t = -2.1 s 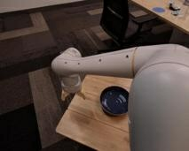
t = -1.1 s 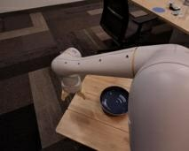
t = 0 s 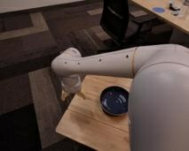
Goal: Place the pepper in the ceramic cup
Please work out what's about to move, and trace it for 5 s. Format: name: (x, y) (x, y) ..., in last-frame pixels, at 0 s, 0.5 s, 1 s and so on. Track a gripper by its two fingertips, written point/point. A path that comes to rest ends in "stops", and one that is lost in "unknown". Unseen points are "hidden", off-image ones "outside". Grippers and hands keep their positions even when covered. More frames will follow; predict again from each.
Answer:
robot gripper: (63, 100)/(85, 99) (63, 100)/(85, 99) (63, 100)/(85, 99) (63, 100)/(85, 99) (63, 100)/(85, 99) (63, 100)/(85, 99) (63, 100)/(85, 99) (63, 100)/(85, 99) (73, 97)/(94, 97) (85, 93)/(106, 95) (97, 90)/(118, 93)

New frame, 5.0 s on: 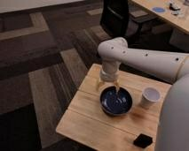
robot gripper: (97, 90)/(118, 93) (111, 89)/(133, 94) (124, 89)/(148, 96) (133, 92)/(157, 100) (143, 96)/(168, 106) (155, 101)/(179, 112) (165, 107)/(187, 119) (171, 116)/(187, 129) (171, 118)/(187, 131) (168, 118)/(187, 133) (166, 119)/(187, 134)

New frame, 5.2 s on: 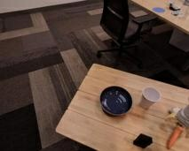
orange pepper: (175, 137) (175, 137) (174, 137) (171, 130) (170, 117) (169, 104) (168, 90) (163, 86) (159, 81) (154, 88) (154, 88)
robot gripper: (165, 120)/(187, 135) (162, 125)/(185, 138) (164, 126)/(181, 136) (168, 120)/(179, 125) (168, 108)/(177, 111) (167, 94)/(176, 97) (166, 80)/(174, 83) (160, 76)/(167, 77) (155, 72)/(160, 70) (150, 80)/(155, 77) (150, 80)/(155, 77)

